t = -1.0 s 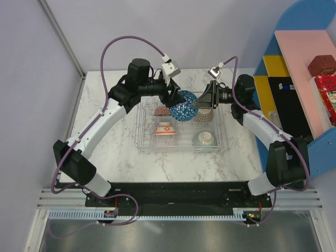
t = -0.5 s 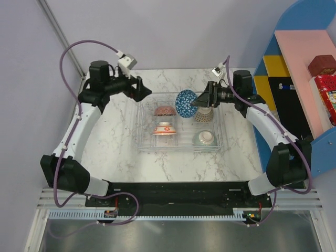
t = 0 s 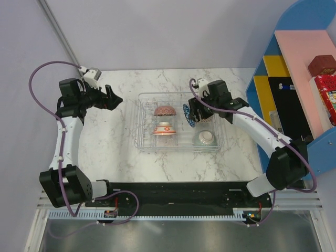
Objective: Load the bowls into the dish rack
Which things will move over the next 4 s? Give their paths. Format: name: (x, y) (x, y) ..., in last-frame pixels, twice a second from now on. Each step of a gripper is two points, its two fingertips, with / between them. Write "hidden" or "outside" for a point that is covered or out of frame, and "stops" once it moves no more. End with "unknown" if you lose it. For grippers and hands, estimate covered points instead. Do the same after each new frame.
patterned bowl with blue interior: (191, 115) hidden hidden hidden hidden hidden hidden (187, 129) (187, 129)
robot's left gripper: (108, 95)/(122, 99) (111, 104)/(124, 107) (111, 104)/(123, 108) (111, 104)/(123, 108) (111, 105)/(123, 109) (110, 105)/(123, 109) (110, 104)/(122, 108) (110, 104)/(122, 109) (108, 99)/(122, 109)
robot's right gripper: (190, 117)/(200, 111) (193, 121)/(203, 111) (193, 123)/(200, 112) (189, 124)/(195, 112) (188, 125)/(193, 113) (187, 127)/(194, 111) (186, 136)/(192, 119) (187, 120)/(197, 103) (219, 97)/(240, 82)

